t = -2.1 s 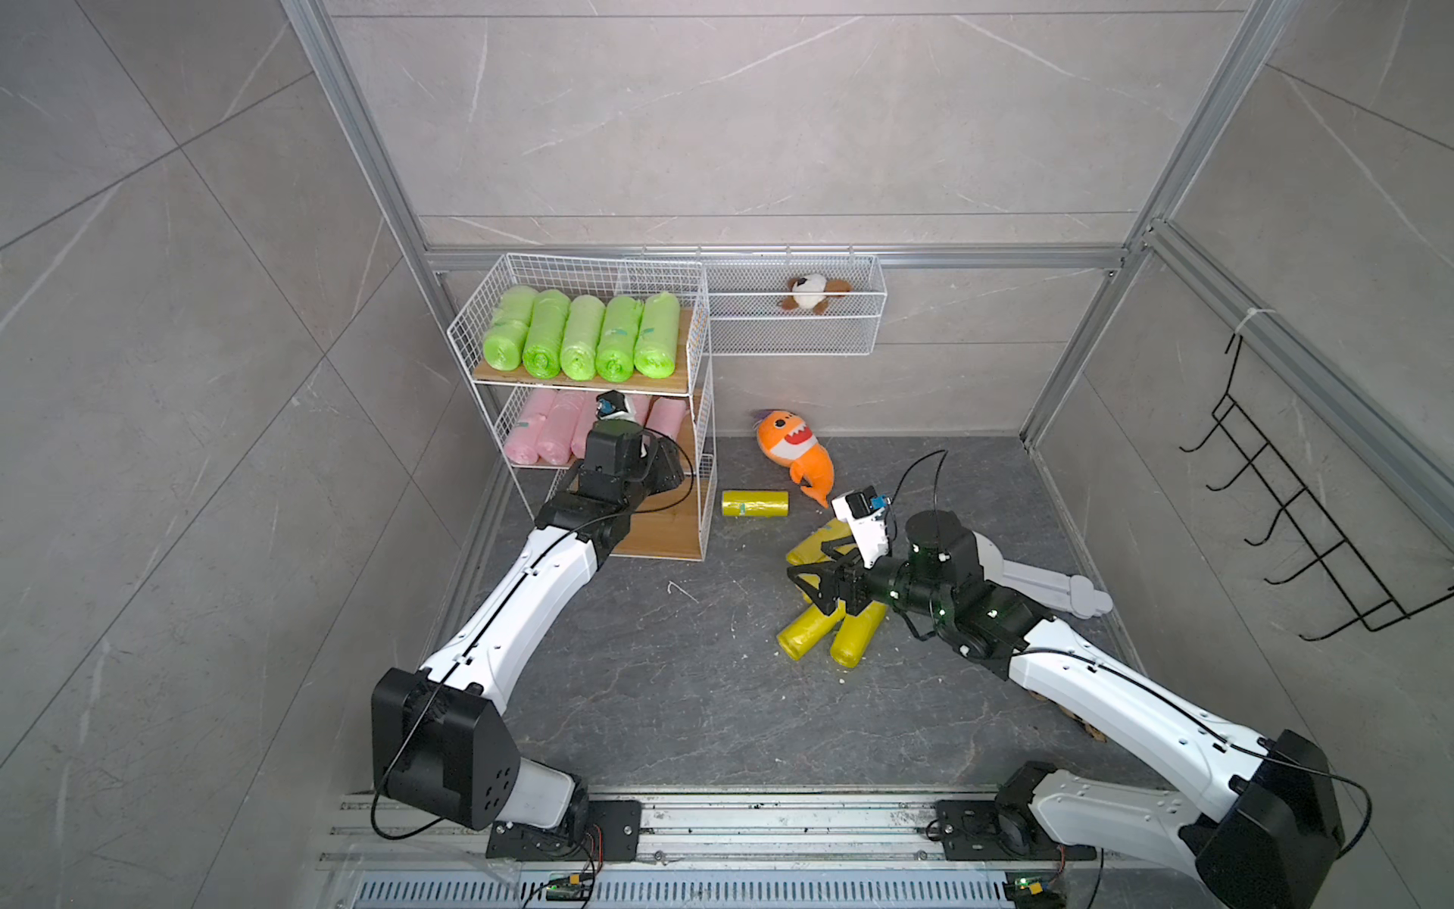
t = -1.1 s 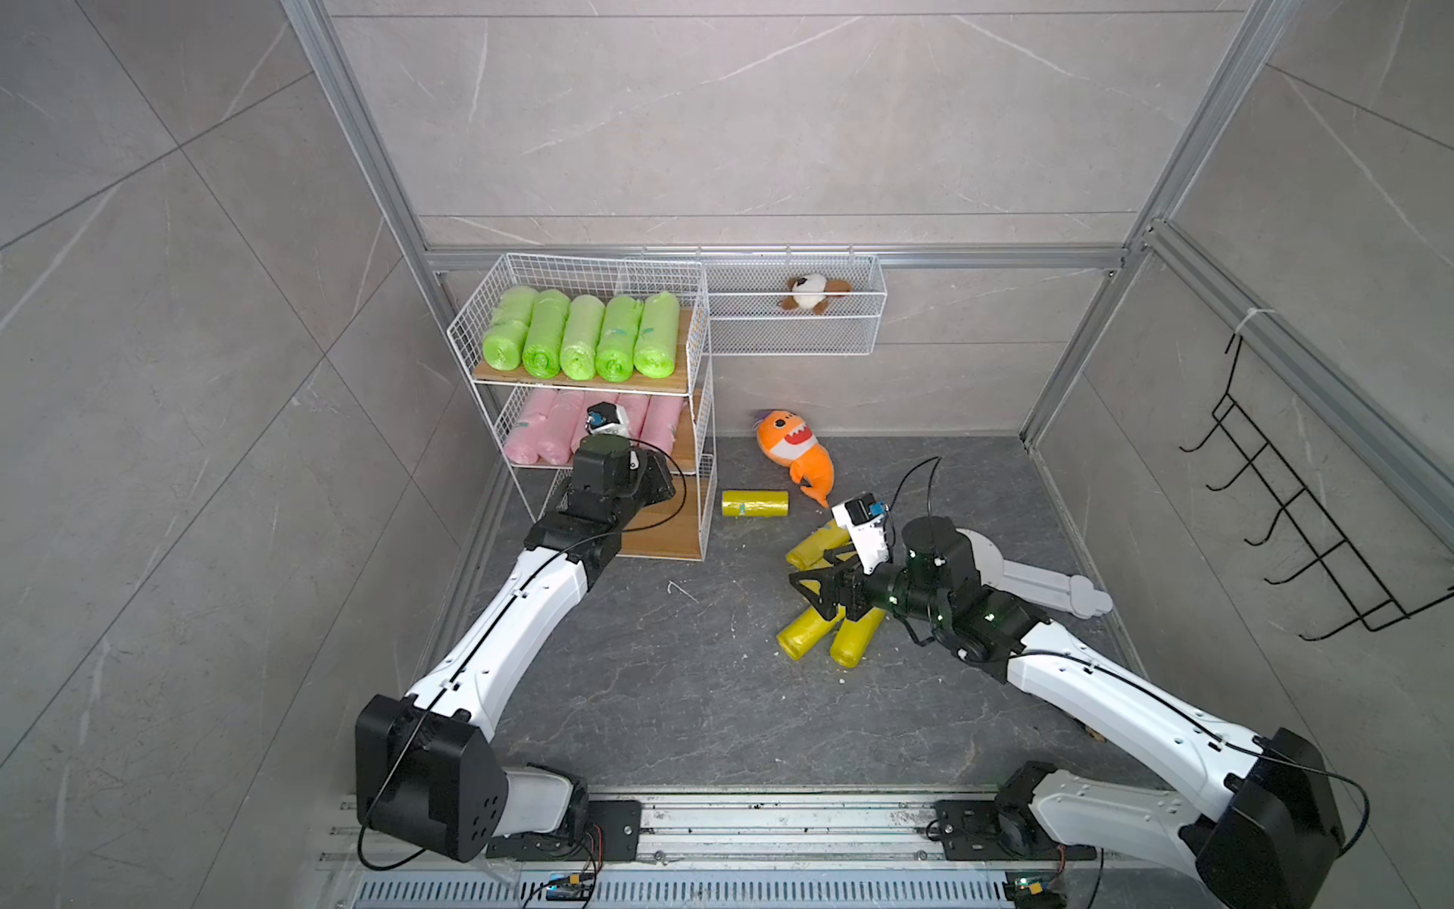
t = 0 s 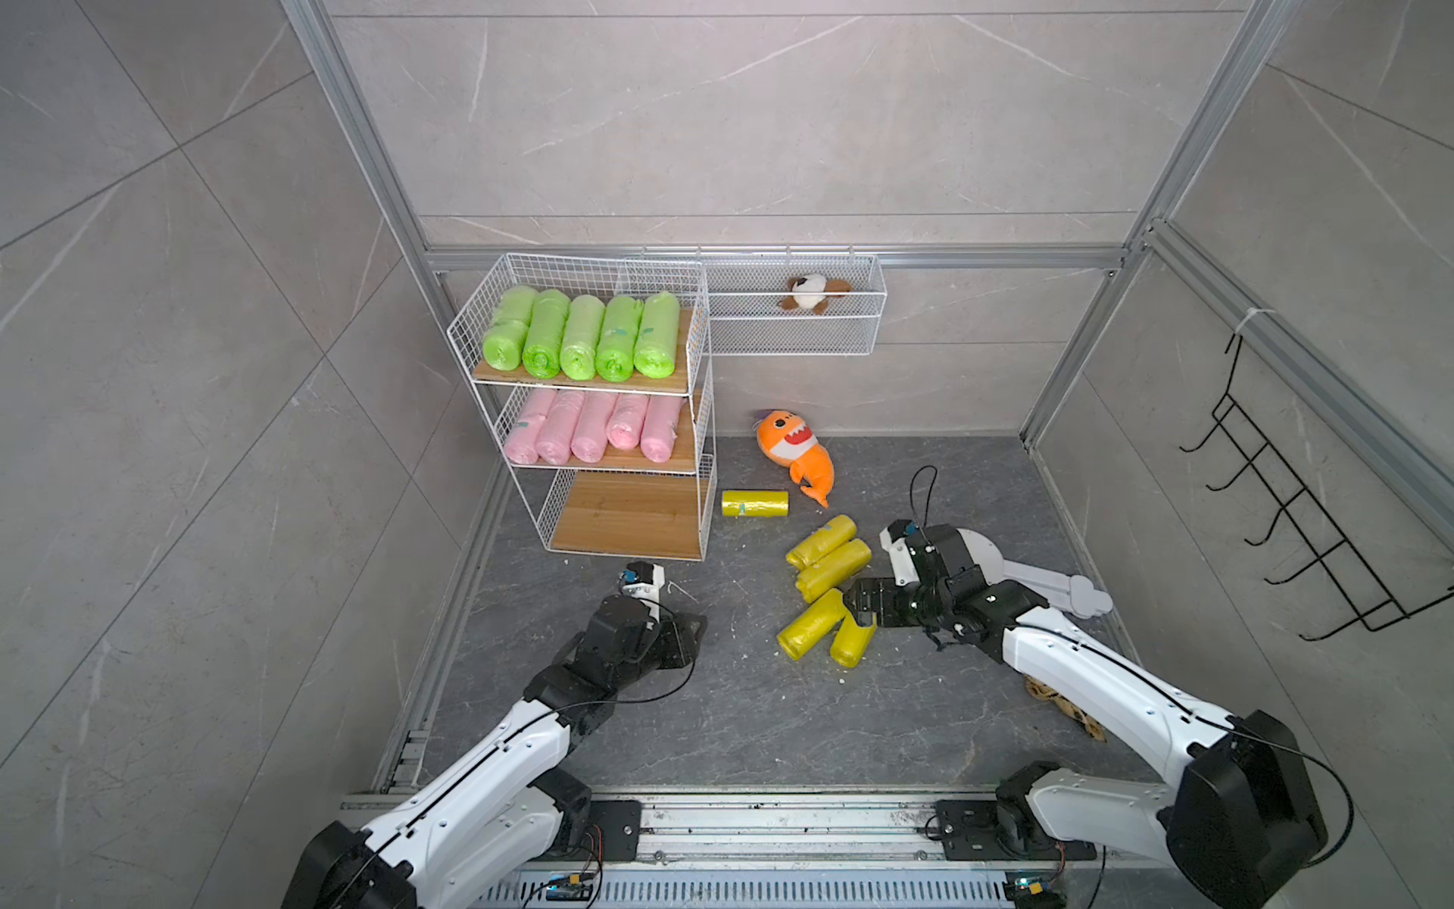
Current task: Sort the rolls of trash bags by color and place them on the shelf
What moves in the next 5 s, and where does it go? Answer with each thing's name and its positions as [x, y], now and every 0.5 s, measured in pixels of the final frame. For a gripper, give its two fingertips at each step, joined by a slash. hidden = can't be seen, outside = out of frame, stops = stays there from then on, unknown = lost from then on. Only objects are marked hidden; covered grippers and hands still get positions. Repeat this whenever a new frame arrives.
yellow trash bag roll: [857, 634] [857, 634] [864, 611] [866, 572] [829, 556] [820, 545] [802, 555] [718, 574] [616, 563] [582, 523] [583, 524]
robot's left gripper: [680, 623]/[705, 621] [713, 614]/[738, 615] [717, 610]/[742, 612] [739, 577]/[771, 577] [774, 567]/[804, 568] [792, 556]/[815, 558] [795, 560]/[809, 561] [686, 605]/[703, 601] [594, 587]/[611, 577] [572, 536]/[591, 528] [575, 536]/[594, 530]
robot's right gripper: [845, 600]/[893, 599] [850, 613]/[888, 630] [864, 605]/[879, 619] [872, 554]/[879, 567] [831, 538]/[834, 552] [826, 530]/[827, 543] [825, 526]/[828, 546] [843, 538]/[859, 562] [833, 550]/[854, 572] stops

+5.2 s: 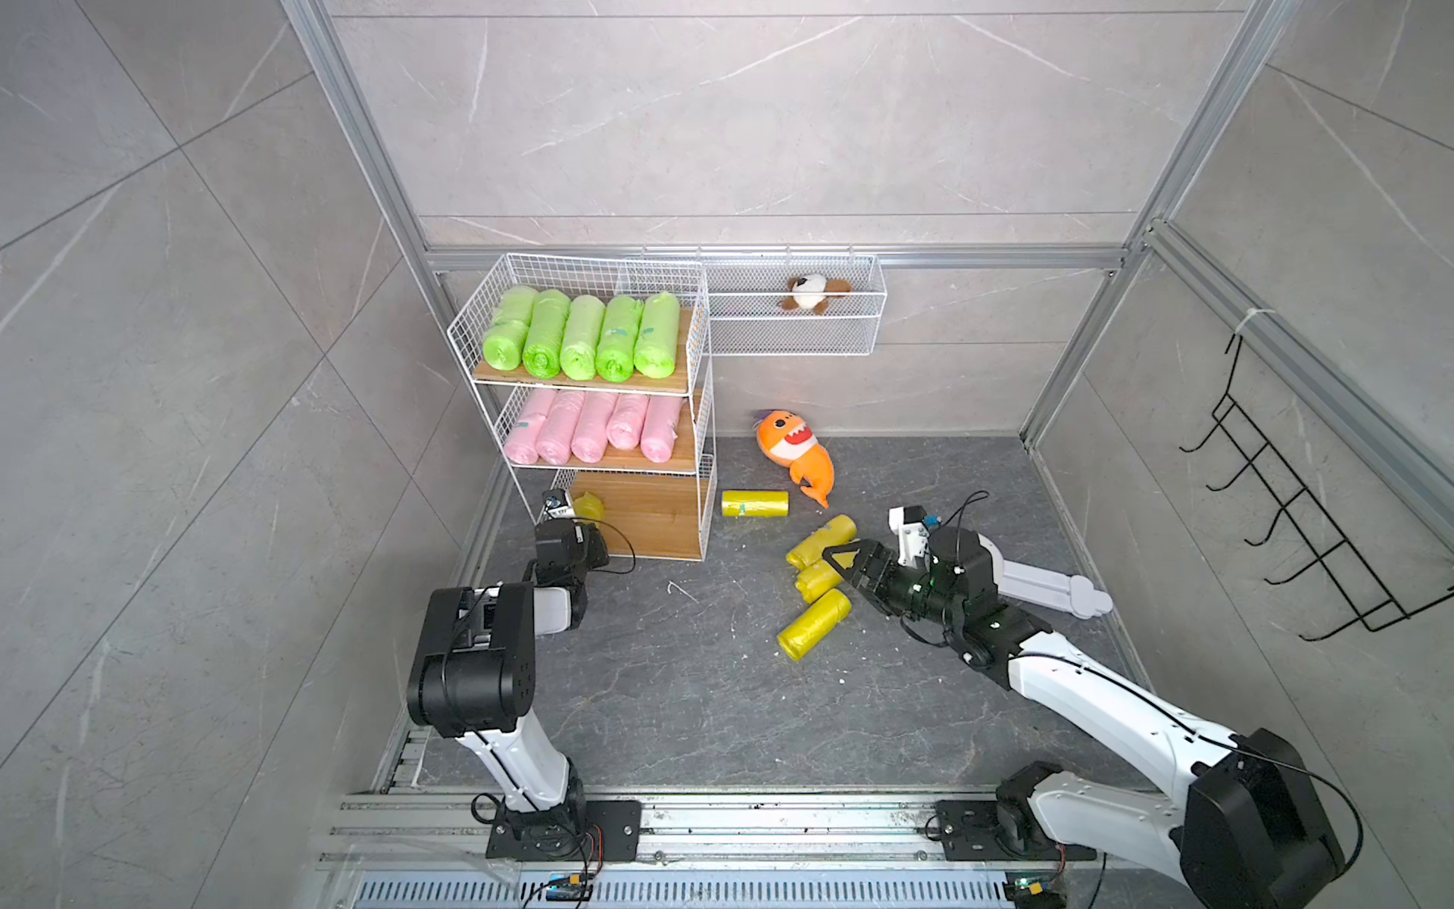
yellow trash bag roll: [813, 625] [813, 625] [813, 625] [813, 625] [813, 625] [813, 626] [812, 626] [811, 627] [821, 611] [807, 573] [796, 557]
robot's left gripper: [574, 532]/[593, 527] [561, 530]/[593, 522] [560, 534]/[589, 526] [566, 554]/[584, 552] [553, 532]/[568, 530] [564, 534]/[594, 527] [607, 543]/[636, 535] [631, 552]/[659, 546] [660, 557]/[686, 553] [732, 579]/[757, 578] [769, 567]/[790, 567]
robot's right gripper: [824, 552]/[846, 573] [820, 553]/[842, 573] [820, 556]/[841, 576] [817, 558]/[838, 578] [815, 562]/[836, 581] [818, 594]/[851, 615] [818, 609]/[848, 630] [813, 600]/[837, 620] [834, 602]/[847, 615] [817, 539]/[823, 552] [807, 535]/[812, 548]

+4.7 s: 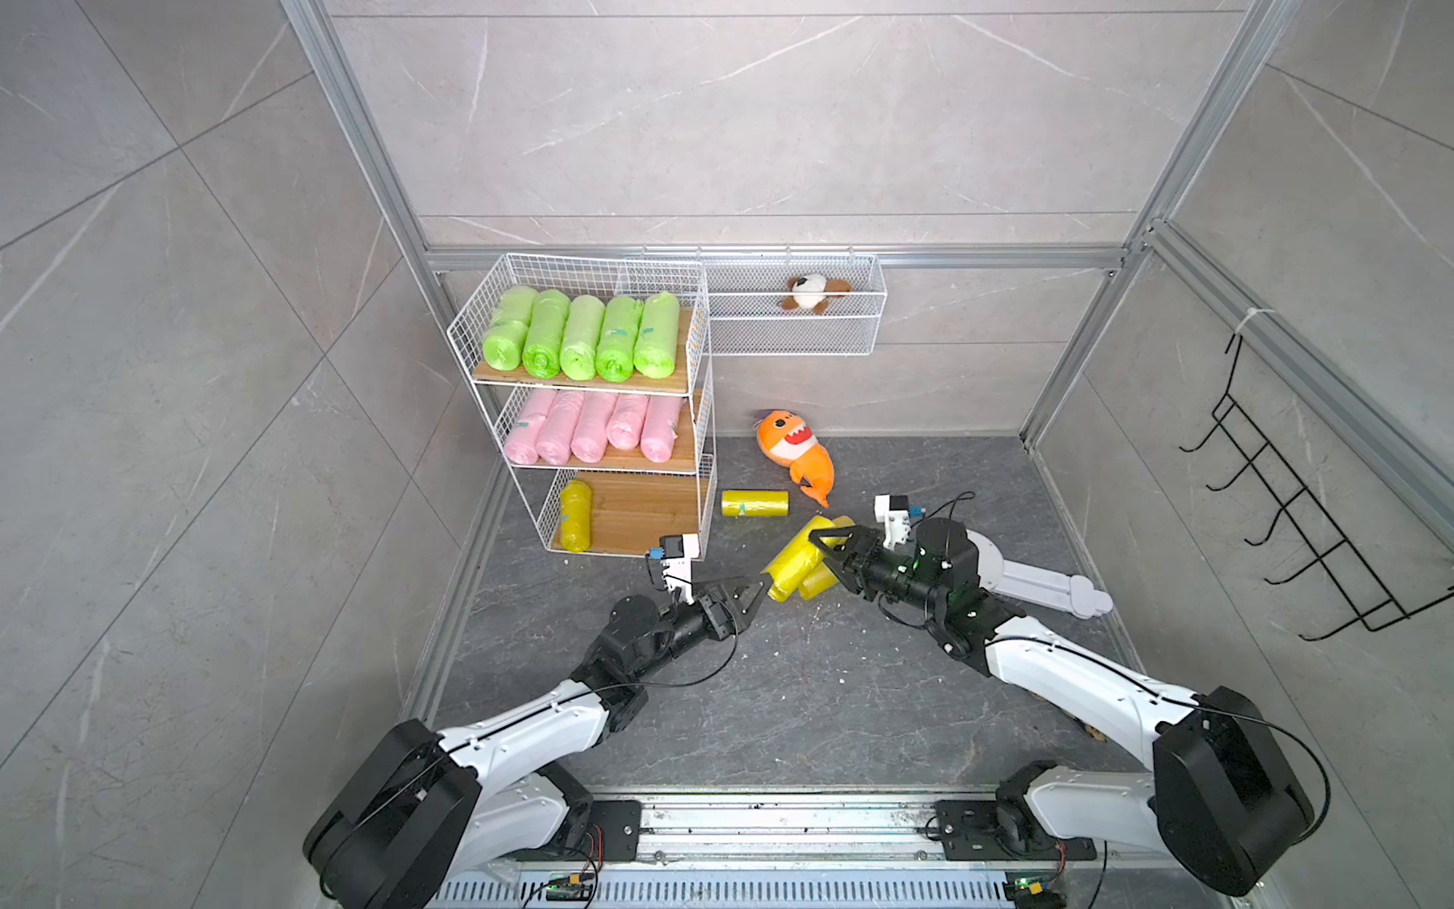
yellow trash bag roll: [797, 557] [795, 557] [790, 564] [717, 575] [626, 567] [610, 535] [602, 525] stops
robot's left gripper: [748, 580]/[771, 579] [776, 567]/[794, 566] [779, 569]/[789, 568] [694, 593]/[706, 588] [614, 581]/[628, 574] [606, 534]/[623, 532] [599, 531]/[618, 534] [589, 527]/[613, 534] [582, 522]/[608, 531] [594, 517]/[627, 527] [614, 539]/[656, 542]
robot's right gripper: [811, 535]/[817, 548] [806, 535]/[811, 548] [806, 533]/[812, 547] [821, 536]/[834, 558] [817, 543]/[832, 566] [818, 543]/[833, 565] [819, 544]/[833, 567] [820, 544]/[834, 567] [818, 546]/[832, 568] [823, 557]/[844, 580] [842, 555]/[869, 580]

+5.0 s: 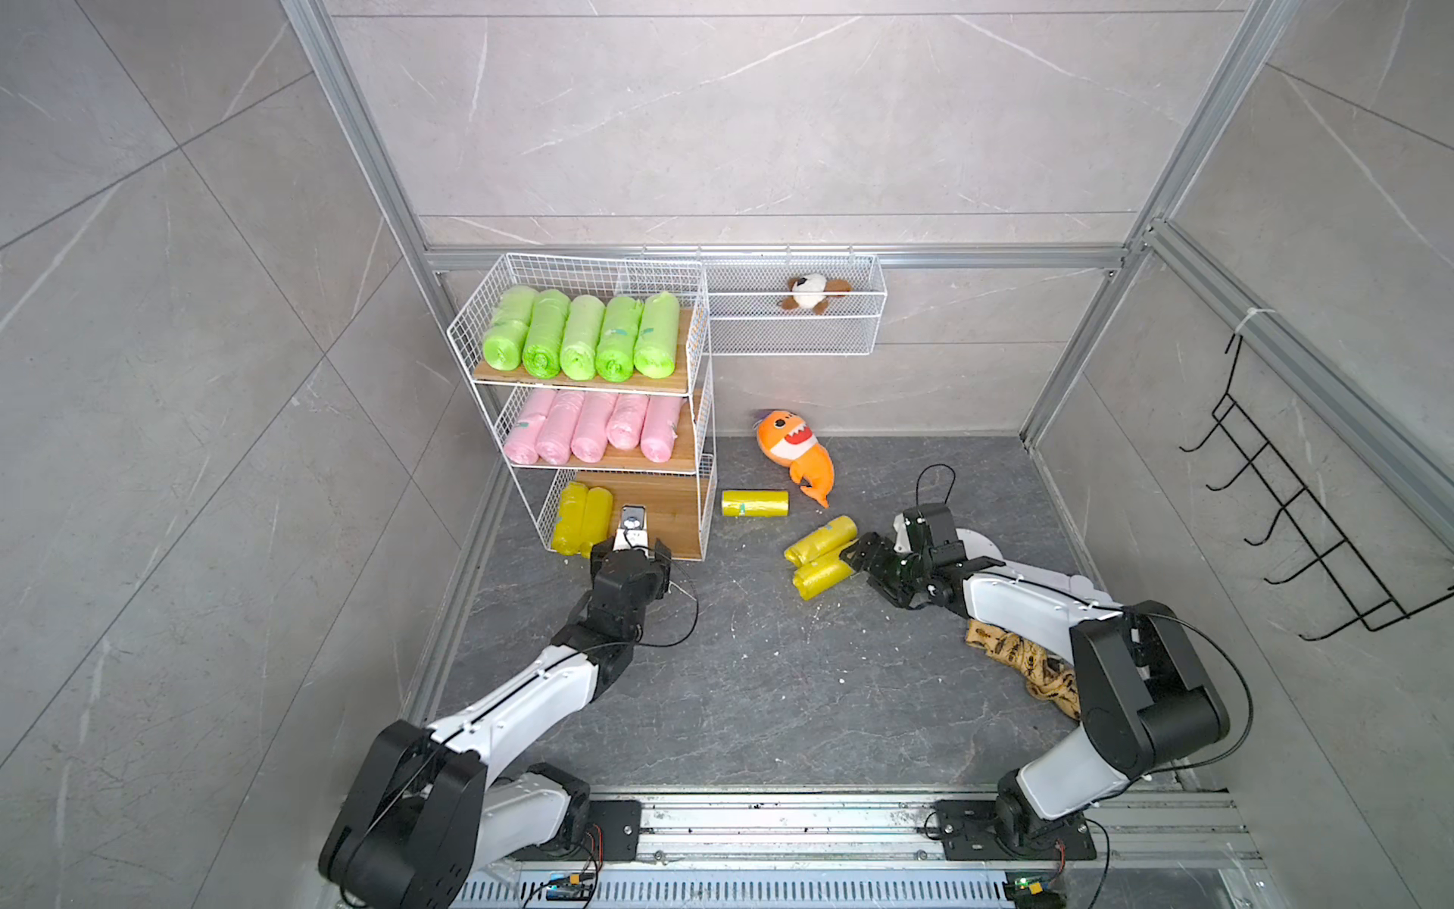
yellow trash bag roll: [832, 570] [832, 570] [832, 570] [831, 572] [835, 578] [816, 570] [797, 562] [772, 566] [742, 579] [711, 591] [657, 555]
robot's left gripper: [614, 540]/[656, 543] [650, 565]/[687, 562] [668, 577]/[703, 575] [673, 587]/[707, 587] [692, 591]/[724, 591] [755, 574]/[783, 571] [779, 577]/[799, 576] [776, 576]/[795, 578] [776, 575]/[789, 577] [694, 604]/[713, 602] [626, 571]/[649, 568]
robot's right gripper: [841, 555]/[869, 580] [841, 556]/[866, 582] [840, 547]/[863, 575] [845, 549]/[859, 566] [854, 553]/[863, 565] [813, 546]/[821, 557] [806, 543]/[814, 553] [804, 541]/[814, 550] [801, 535]/[819, 550] [823, 528]/[854, 540] [818, 536]/[852, 547]

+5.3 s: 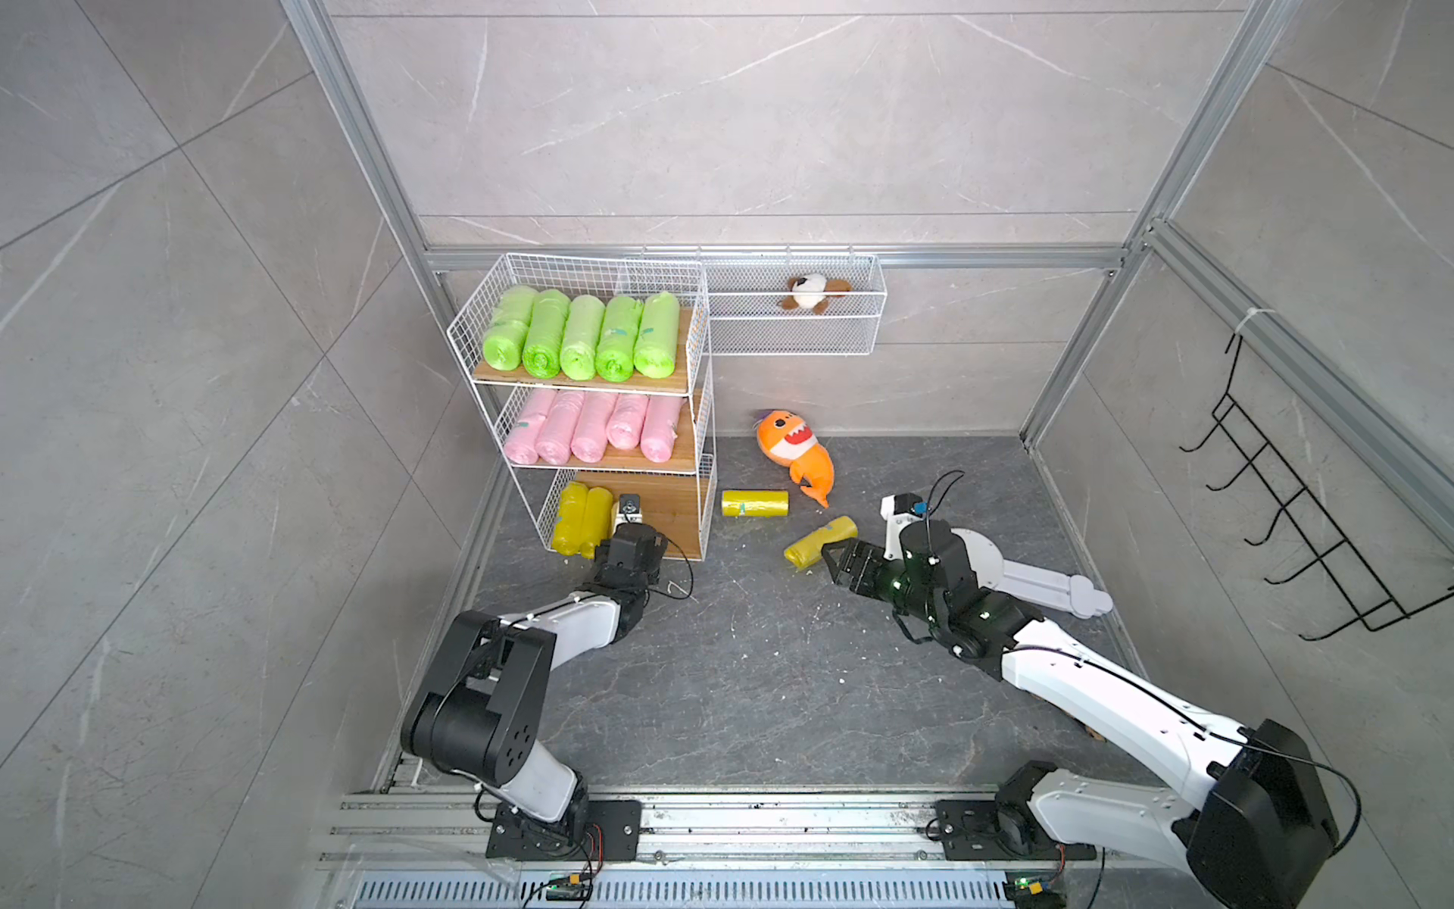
robot's left gripper: [616, 544]/[638, 544] [616, 530]/[636, 534] [609, 520]/[634, 527] [600, 524]/[633, 529] [621, 546]/[658, 545] [672, 549]/[703, 549] [684, 554]/[713, 554] [690, 556]/[718, 556] [697, 557]/[725, 558] [741, 555]/[769, 559] [773, 542]/[801, 540]
robot's right gripper: [823, 549]/[858, 559] [824, 549]/[859, 560] [824, 550]/[859, 561] [825, 549]/[860, 561] [827, 535]/[860, 552] [830, 526]/[862, 547] [825, 520]/[853, 543] [827, 522]/[844, 537] [844, 518]/[860, 529] [833, 503]/[848, 512] [816, 503]/[826, 514]

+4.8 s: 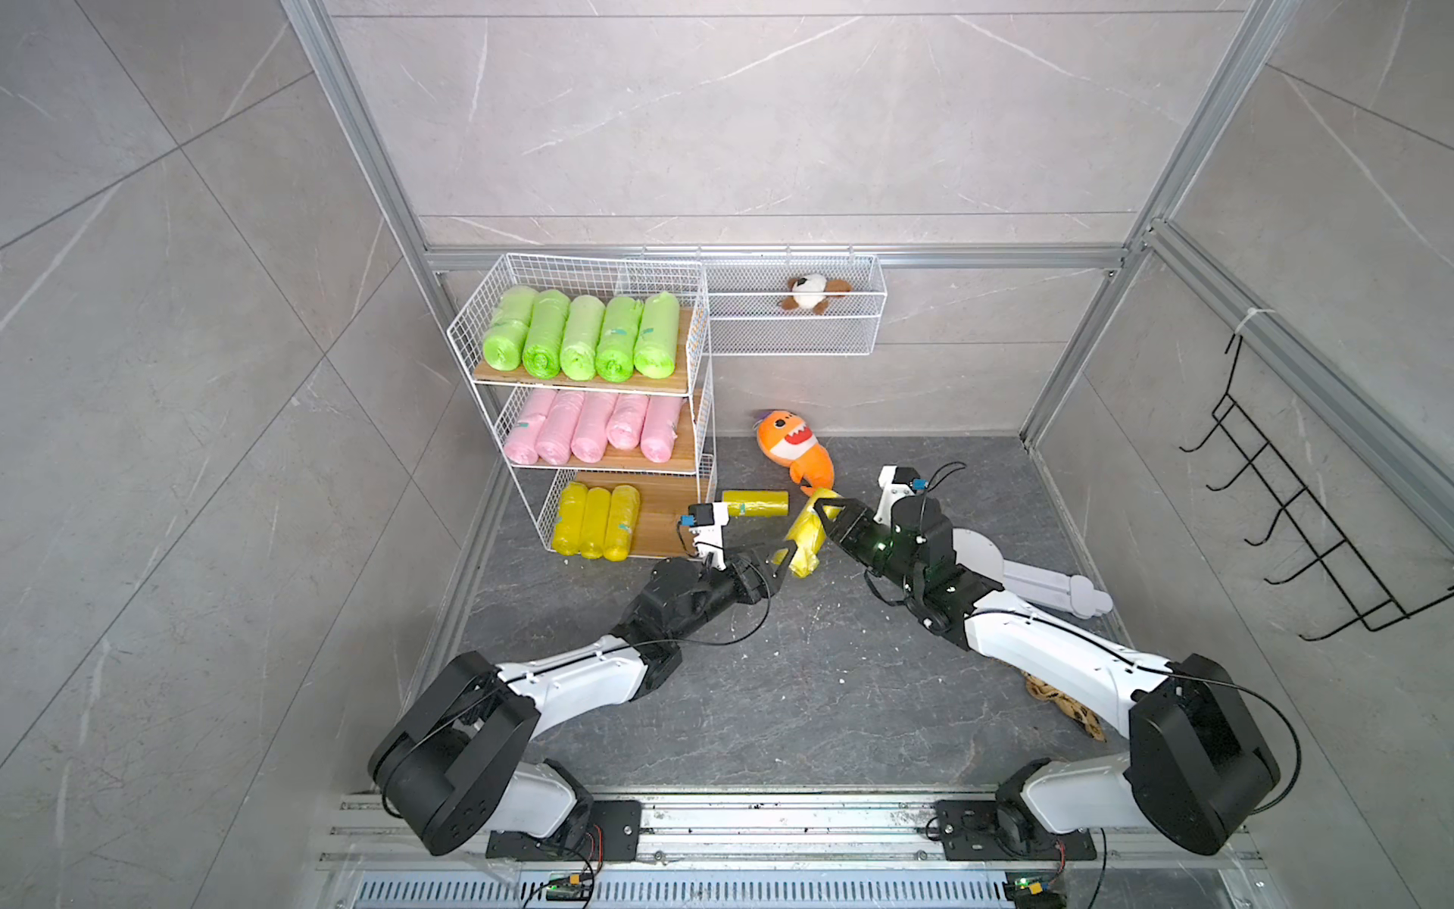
yellow trash bag roll: [809, 534] [804, 534] [799, 535] [771, 563] [696, 582] [645, 563] [643, 537] [643, 520] stops
robot's left gripper: [768, 547]/[796, 546] [780, 541]/[803, 537] [791, 540]/[802, 538] [768, 562]/[781, 561] [678, 597]/[696, 596] [634, 567]/[652, 565] [639, 536]/[655, 538] [637, 517]/[655, 522] [629, 518]/[660, 528] [622, 529]/[660, 533] [655, 559]/[690, 556]
robot's right gripper: [818, 502]/[830, 513] [812, 504]/[820, 516] [811, 504]/[818, 516] [827, 498]/[851, 521] [834, 510]/[864, 530] [831, 514]/[862, 533] [827, 518]/[859, 537] [825, 522]/[857, 541] [822, 527]/[853, 546] [806, 527]/[840, 545] [782, 492]/[816, 508]

